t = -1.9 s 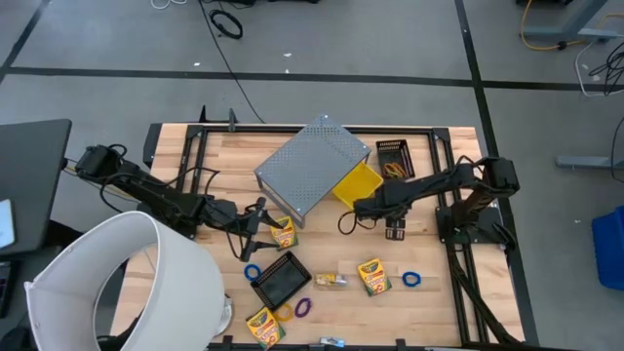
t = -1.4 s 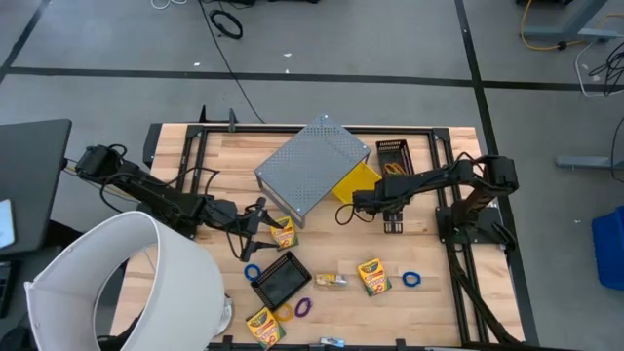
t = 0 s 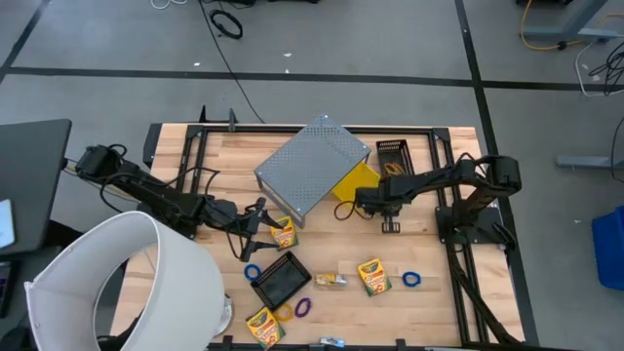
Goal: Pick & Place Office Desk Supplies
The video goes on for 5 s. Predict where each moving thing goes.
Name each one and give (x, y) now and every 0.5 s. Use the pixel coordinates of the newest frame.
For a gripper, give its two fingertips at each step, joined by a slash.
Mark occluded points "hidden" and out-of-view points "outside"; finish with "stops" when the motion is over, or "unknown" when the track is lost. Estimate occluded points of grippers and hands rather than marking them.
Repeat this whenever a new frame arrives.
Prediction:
robot's right gripper: (386, 212)/(386, 211) (366, 219)/(366, 219) (363, 193)/(363, 193) (362, 195)/(362, 188) (380, 209)/(381, 198) (392, 253)/(393, 243) (403, 280)/(404, 269) (412, 281)/(412, 270) (411, 273)/(411, 272) (399, 250)/(399, 250) (380, 205)/(380, 205)

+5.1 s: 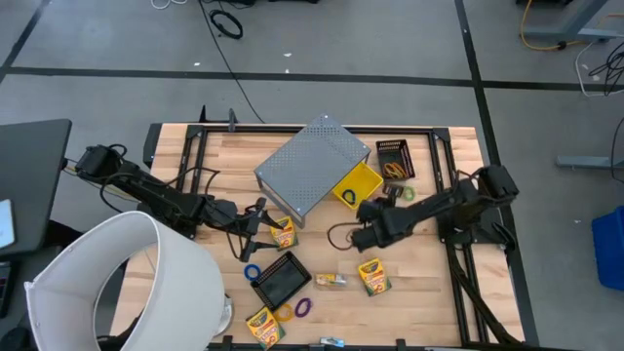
robot's right gripper: (379, 198)/(379, 198) (361, 181)/(361, 181) (357, 189)/(359, 181) (357, 190)/(360, 178) (394, 210)/(398, 199) (410, 212)/(413, 200) (405, 201)/(409, 190) (403, 198)/(408, 189) (405, 198)/(409, 190) (404, 200)/(407, 192) (405, 203)/(406, 203)

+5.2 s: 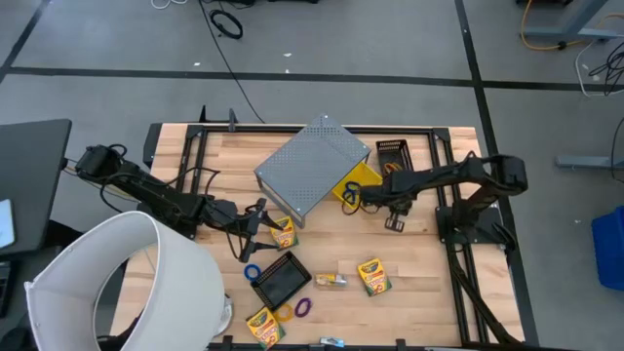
robot's left gripper: (284, 231)/(279, 248) (284, 231)/(279, 248) (284, 231)/(279, 248) (284, 231)/(279, 248) (284, 231)/(279, 248) (283, 252)/(275, 269) (301, 286)/(291, 301) (309, 303)/(298, 314) (310, 299)/(300, 310) (312, 306)/(302, 313) (312, 305)/(302, 311)
robot's right gripper: (402, 207)/(402, 207) (360, 200)/(360, 200) (357, 193)/(357, 192) (353, 199)/(355, 188) (340, 232)/(339, 219) (343, 244)/(342, 231) (356, 239)/(356, 227) (364, 235)/(365, 223) stops

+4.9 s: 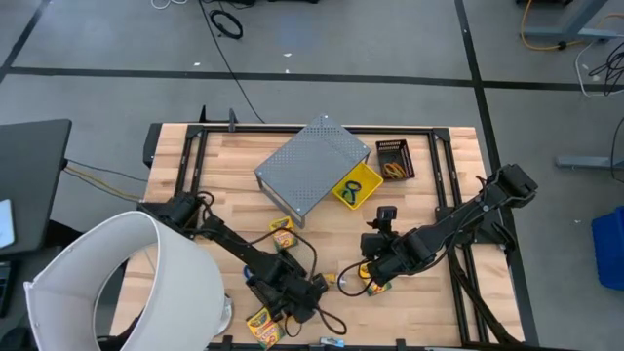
robot's left gripper: (314, 306)/(304, 312) (313, 303)/(306, 307) (321, 293)/(321, 293) (334, 273)/(334, 273) (340, 247)/(340, 247) (345, 243)/(345, 243) (345, 248)/(344, 249) (347, 254)/(342, 266) (348, 258)/(343, 274) stops
robot's right gripper: (366, 235)/(367, 223) (366, 235)/(367, 223) (365, 236)/(366, 224) (349, 256)/(350, 243) (341, 257)/(344, 244) (340, 251)/(343, 238) (343, 245)/(343, 244) (344, 240)/(345, 239) (356, 211)/(357, 210) (357, 192)/(357, 191) (349, 194)/(354, 184)

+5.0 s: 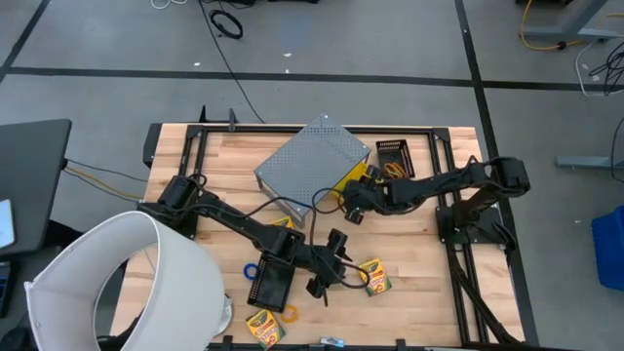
yellow hair tie: (289, 313) (289, 313) (289, 313) (289, 313) (289, 313) (289, 313) (289, 313) hidden hidden (323, 314) (334, 291)
robot's left gripper: (352, 260)/(345, 276) (353, 297)/(339, 310) (338, 280)/(326, 294) (311, 286)/(300, 300) (304, 289)/(293, 303) (305, 298)/(293, 311) (298, 304)/(286, 316) (302, 298)/(297, 304) (307, 291)/(307, 291) (325, 307)/(325, 307) (337, 280)/(336, 280)
robot's right gripper: (349, 194)/(354, 184) (343, 208)/(347, 197) (344, 221)/(348, 209) (346, 232)/(349, 220) (350, 235)/(353, 223) (351, 235)/(353, 222) (351, 235)/(354, 222) (351, 235)/(354, 222) (351, 235)/(354, 223) (350, 236)/(353, 223) (349, 245)/(350, 232)

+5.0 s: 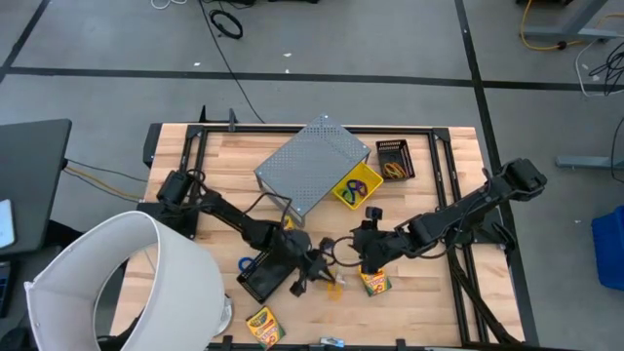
yellow hair tie: (334, 291) (345, 254) (346, 249) (347, 247) (350, 246) hidden hidden hidden hidden (354, 181) (354, 181)
robot's left gripper: (337, 280)/(336, 280) (343, 246)/(343, 247) (345, 241)/(345, 242) (346, 240)/(346, 241) (347, 245)/(347, 246) (341, 269)/(336, 278) (336, 279)/(327, 289) (336, 278)/(328, 289) (334, 278)/(325, 288) (327, 276)/(319, 287) (304, 253)/(300, 266)
robot's right gripper: (349, 245)/(350, 232) (348, 251)/(350, 238) (348, 249)/(350, 237) (348, 246)/(351, 234) (350, 240)/(351, 239) (352, 233)/(352, 232) (358, 196)/(358, 195) (361, 178)/(363, 176) (349, 189)/(354, 176) (343, 224)/(345, 209) (345, 241)/(347, 225)

